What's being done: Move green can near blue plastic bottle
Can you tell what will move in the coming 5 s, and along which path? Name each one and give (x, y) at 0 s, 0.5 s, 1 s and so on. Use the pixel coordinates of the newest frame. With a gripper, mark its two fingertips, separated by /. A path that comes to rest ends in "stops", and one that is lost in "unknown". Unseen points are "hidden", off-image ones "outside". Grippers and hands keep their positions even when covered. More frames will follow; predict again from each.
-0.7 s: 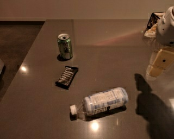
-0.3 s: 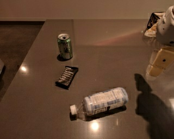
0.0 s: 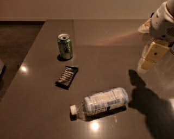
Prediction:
green can: (65, 47) (65, 47) (65, 47) (65, 47) (65, 47) (65, 47) (65, 47) (66, 46) (73, 46) (84, 54) (93, 64)
robot gripper: (141, 71)/(139, 30) (118, 60)/(121, 26) (96, 55)/(103, 25) (76, 52)/(87, 26) (67, 52)/(78, 28) (62, 50)/(72, 30) (60, 47)/(67, 37) (62, 47)/(68, 36) (69, 47)/(74, 35) (80, 56)/(85, 43) (90, 66)/(94, 52)

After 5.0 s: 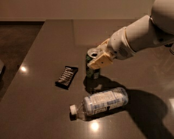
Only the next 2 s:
green can: (93, 64) (100, 72) (104, 77) (105, 78) (105, 78)
robot gripper: (90, 66)/(94, 52) (97, 75)/(101, 60) (101, 79)/(105, 64) (102, 81)/(106, 66) (101, 82)/(106, 64)

